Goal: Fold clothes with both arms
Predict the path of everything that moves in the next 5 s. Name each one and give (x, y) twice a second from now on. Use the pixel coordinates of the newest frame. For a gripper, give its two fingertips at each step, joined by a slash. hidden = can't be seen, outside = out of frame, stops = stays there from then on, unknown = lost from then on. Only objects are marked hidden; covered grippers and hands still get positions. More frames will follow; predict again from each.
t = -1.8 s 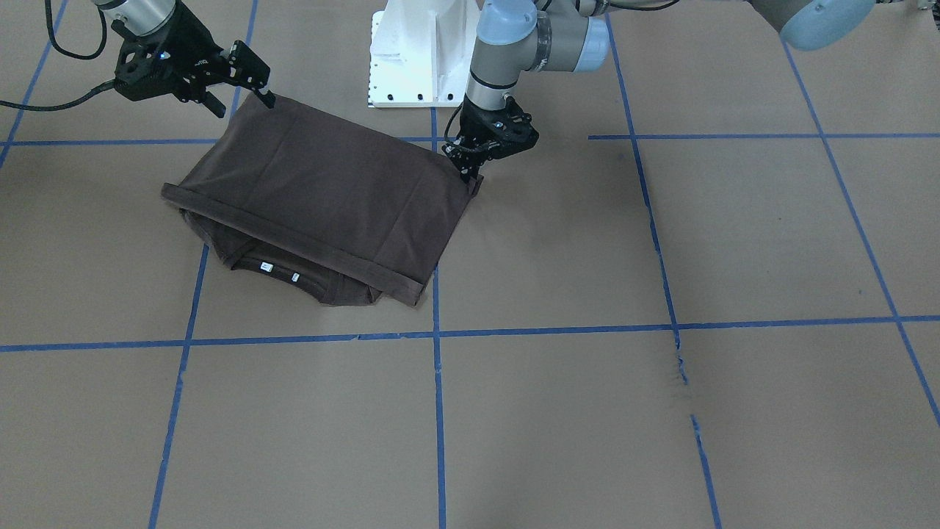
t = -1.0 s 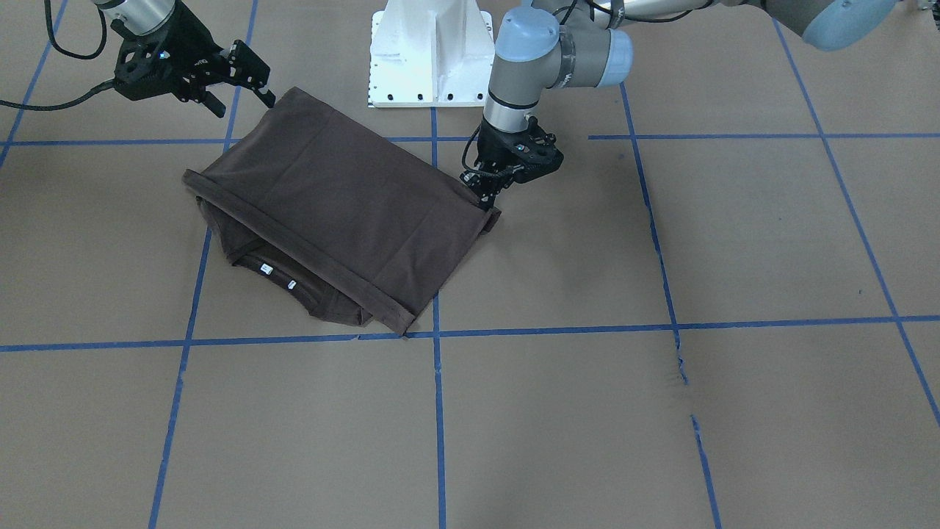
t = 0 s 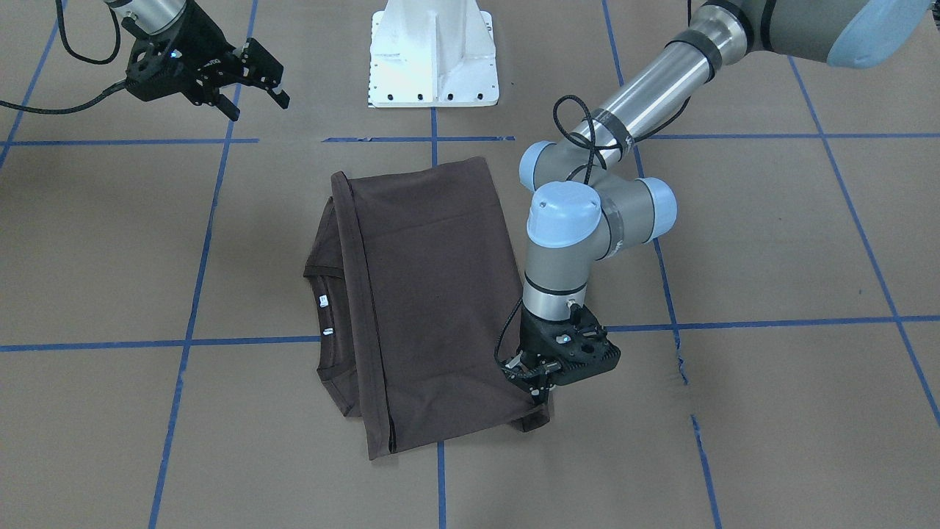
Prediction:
robot's left gripper: (537, 400)/(537, 400) (533, 429)/(512, 435) (554, 423)/(498, 432) (579, 361)/(521, 367) (583, 304)/(526, 306) (586, 298)/(529, 301) (587, 299)/(531, 301) (587, 298)/(530, 301) (584, 297)/(528, 299) (582, 296)/(526, 298) (576, 292)/(520, 294)
robot's right gripper: (287, 107)/(241, 118) (293, 113)/(247, 125) (297, 134)/(250, 144) (332, 186)/(282, 189) (377, 208)/(326, 209) (381, 207)/(332, 208) (374, 206)/(326, 207) (368, 208)/(319, 208) (362, 210)/(313, 210) (349, 216)/(299, 215) (296, 219)/(243, 218)

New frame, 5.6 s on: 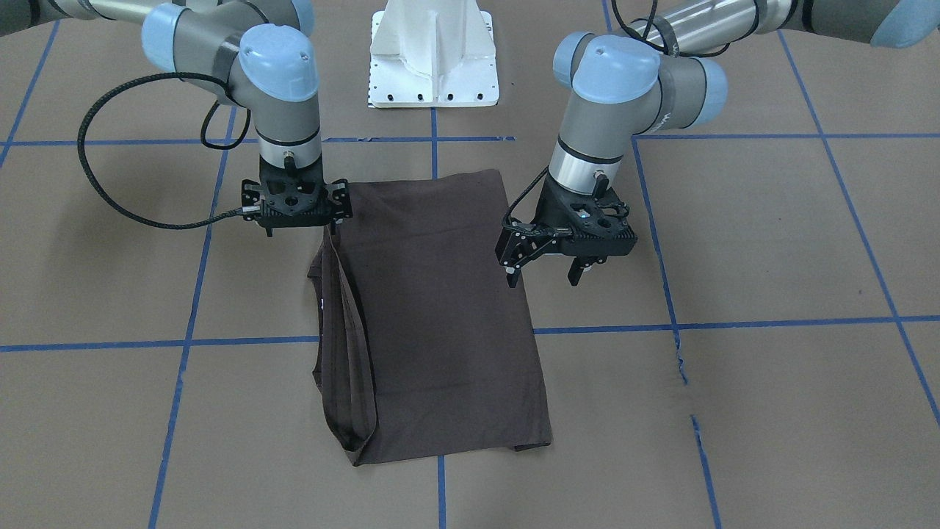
robot's left gripper: (569, 284)/(512, 285) (564, 272)/(506, 270) (557, 249)/(496, 242) (560, 235)/(499, 226) (562, 231)/(501, 222) (560, 230)/(499, 221) (552, 205)/(497, 198) (522, 164)/(481, 174) (511, 157)/(474, 173) (504, 165)/(468, 181) (504, 169)/(471, 184)
robot's right gripper: (331, 232)/(274, 235) (353, 264)/(297, 268) (356, 282)/(302, 287) (361, 297)/(309, 303) (345, 308)/(290, 315) (272, 338)/(212, 346) (284, 324)/(221, 335) (305, 253)/(245, 264) (317, 223)/(258, 230) stops

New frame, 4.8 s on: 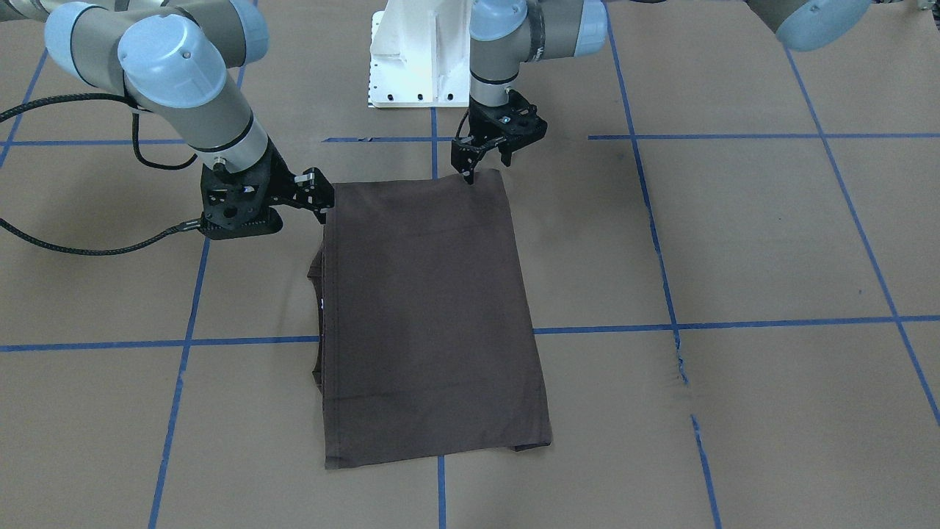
robot's left gripper: (504, 167)/(469, 183) (506, 171)/(473, 186) (507, 174)/(477, 188) (505, 175)/(479, 188) (497, 179)/(486, 184) (488, 177)/(487, 177) stops
robot's right gripper: (322, 220)/(263, 227) (322, 220)/(264, 227) (322, 220)/(264, 227) (322, 219)/(264, 226) (322, 218)/(264, 225) (321, 219)/(264, 225) (343, 207)/(290, 199) (371, 195)/(328, 178) (373, 198)/(335, 177) (367, 208)/(331, 185) (361, 209)/(325, 186)

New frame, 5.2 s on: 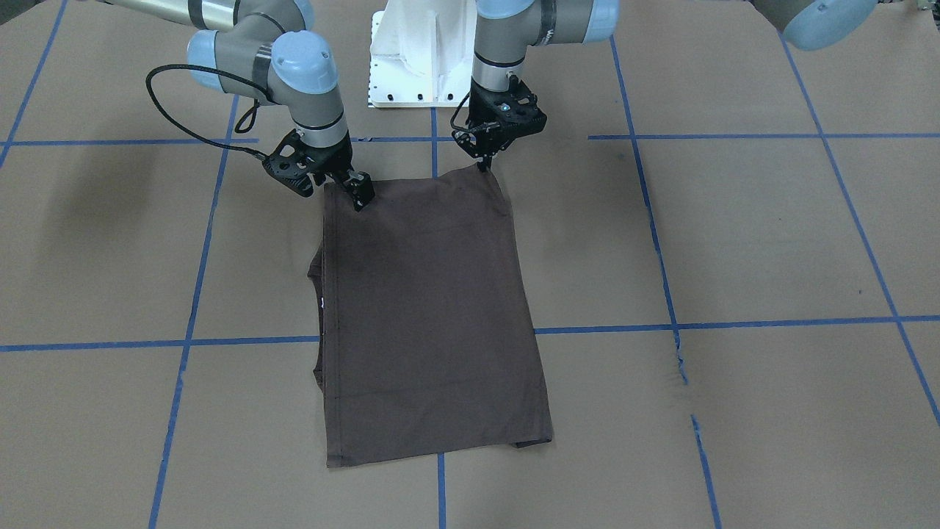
dark brown T-shirt: (427, 320) (427, 320) (427, 320) (427, 319) (427, 318) (429, 312) (431, 305) (433, 298) (435, 284) (438, 266) (442, 285)
robot's left gripper: (484, 171)/(482, 171) (484, 171)/(482, 172) (484, 171)/(483, 172) (485, 172)/(484, 173) (485, 172)/(483, 172) (485, 172)/(483, 172) (485, 172)/(484, 172) (489, 162)/(488, 163) (486, 125)/(484, 125) (484, 123)/(483, 123) (502, 153)/(501, 153)
robot's right gripper: (359, 208)/(323, 185) (359, 207)/(323, 184) (359, 206)/(325, 185) (360, 205)/(328, 185) (359, 205)/(331, 188) (354, 205)/(342, 198) (354, 202)/(352, 201) (357, 192)/(356, 191) (362, 156)/(360, 155) (364, 168)/(362, 168) (378, 219)/(377, 218)

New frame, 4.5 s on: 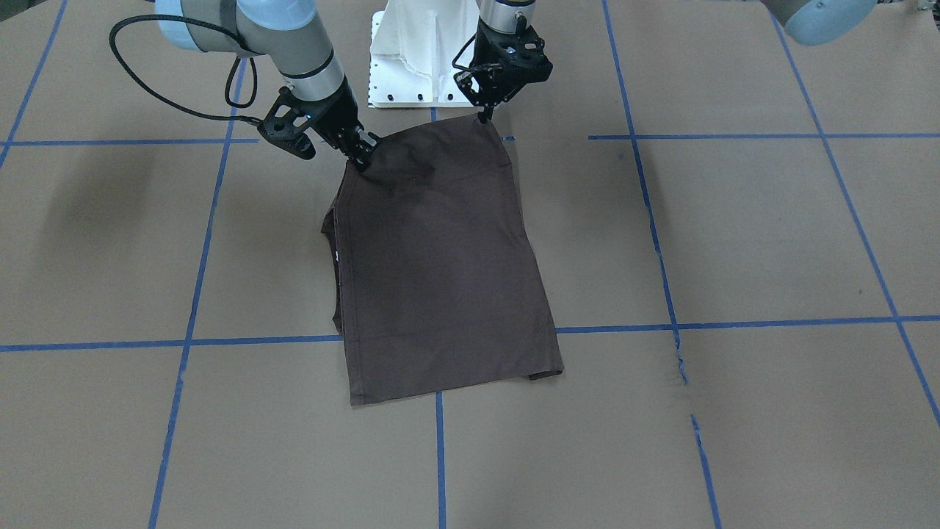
dark brown T-shirt: (438, 266) (442, 285) (447, 304) (447, 316) (443, 331) (429, 355) (425, 363) stops
robot's left gripper: (485, 123)/(483, 124) (503, 154)/(501, 154) (507, 200)/(505, 200) (515, 238)/(513, 238) (521, 285)/(520, 285) (600, 389)/(577, 399) (646, 400)/(591, 419) (716, 360)/(656, 365) outside/(891, 313) outside outside
robot's right gripper: (364, 169)/(362, 168) (379, 220)/(377, 219) (384, 274)/(383, 273) (384, 293)/(382, 292) (386, 329)/(384, 327) (351, 401)/(343, 393) (319, 447)/(279, 411) (162, 457)/(104, 426) outside outside outside

